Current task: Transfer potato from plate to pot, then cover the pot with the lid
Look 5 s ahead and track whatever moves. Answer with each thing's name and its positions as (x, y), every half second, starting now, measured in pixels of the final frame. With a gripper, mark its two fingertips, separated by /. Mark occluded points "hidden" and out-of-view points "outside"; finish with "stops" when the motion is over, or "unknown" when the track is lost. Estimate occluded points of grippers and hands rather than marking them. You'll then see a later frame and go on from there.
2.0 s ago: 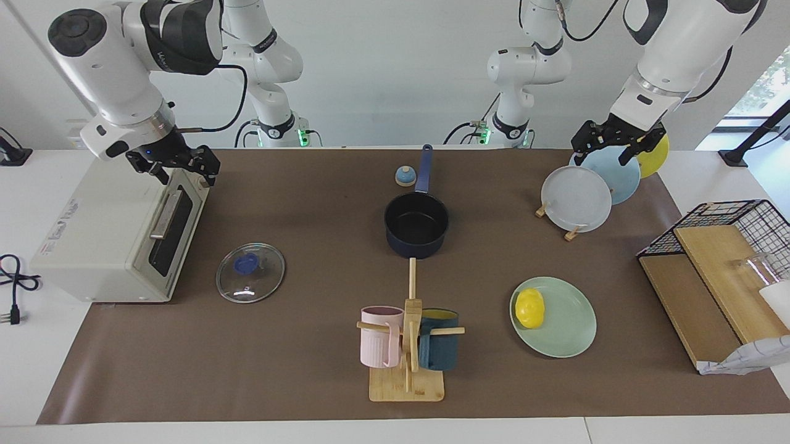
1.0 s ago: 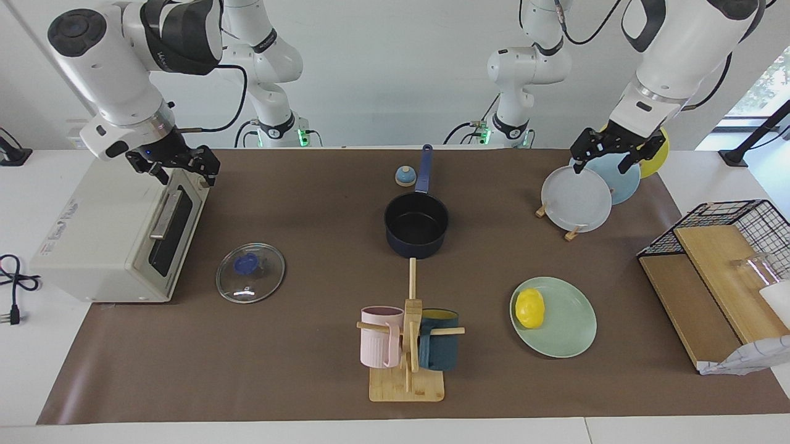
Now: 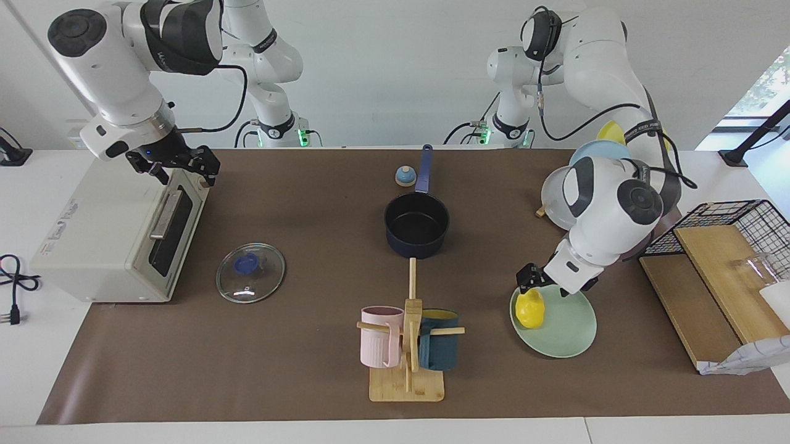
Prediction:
yellow potato: (530, 307) (530, 309) (530, 310) (533, 309) (543, 301) (475, 222) (438, 215) (423, 216) (420, 219) stops
robot's left gripper: (521, 302)/(558, 304) (520, 312)/(555, 312) (519, 309)/(554, 309) (524, 310)/(547, 309) (537, 283)/(562, 281) (467, 225)/(492, 222) (416, 212)/(438, 209) (412, 220)/(433, 217) (407, 220)/(427, 217) stops
robot's right gripper: (167, 181)/(210, 183) (167, 181)/(210, 183) (167, 181)/(210, 183) (165, 179)/(209, 180) (174, 184)/(218, 183) (205, 227)/(246, 222) (228, 254)/(267, 247) (226, 268)/(263, 259) stops

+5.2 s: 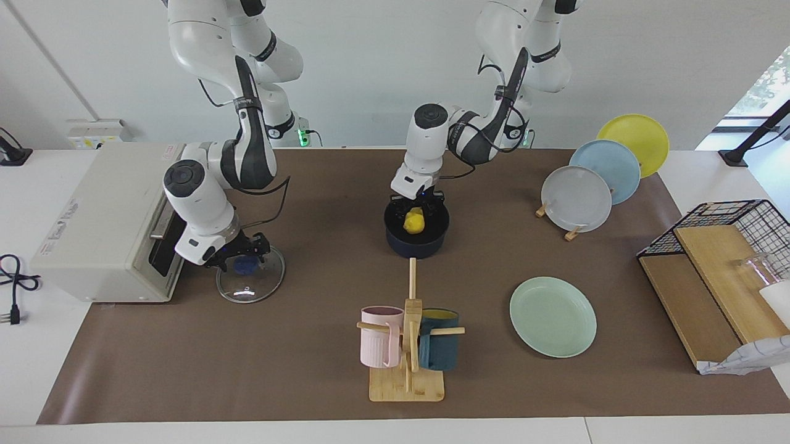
glass lid with blue knob: (251, 273) (252, 271) (265, 262) (319, 233) (387, 205) (410, 208) (413, 208) (415, 210) (417, 214) stops
robot's left gripper: (399, 223)/(425, 220) (403, 225)/(434, 221) (441, 212)/(476, 205) (534, 172)/(575, 170) (573, 163)/(615, 163) (578, 154)/(620, 154) stops
robot's right gripper: (227, 269)/(260, 261) (233, 269)/(257, 263) (257, 256)/(282, 248) (309, 218)/(335, 213) (381, 193)/(406, 190) (401, 201)/(425, 196) (401, 197)/(425, 193) (402, 202)/(425, 197) (404, 208)/(427, 204) stops

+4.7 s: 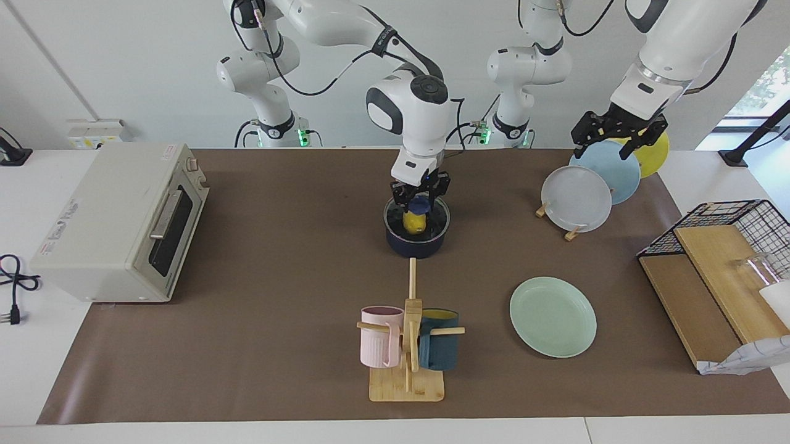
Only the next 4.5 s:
robot's right gripper: (406, 211)/(429, 206) (405, 211)/(429, 206) (391, 208)/(424, 203) (361, 198)/(398, 194) (317, 189)/(356, 185) (237, 167)/(281, 164) (209, 171)/(253, 171) (205, 171)/(248, 171) (194, 171)/(237, 172) (193, 170)/(236, 171)

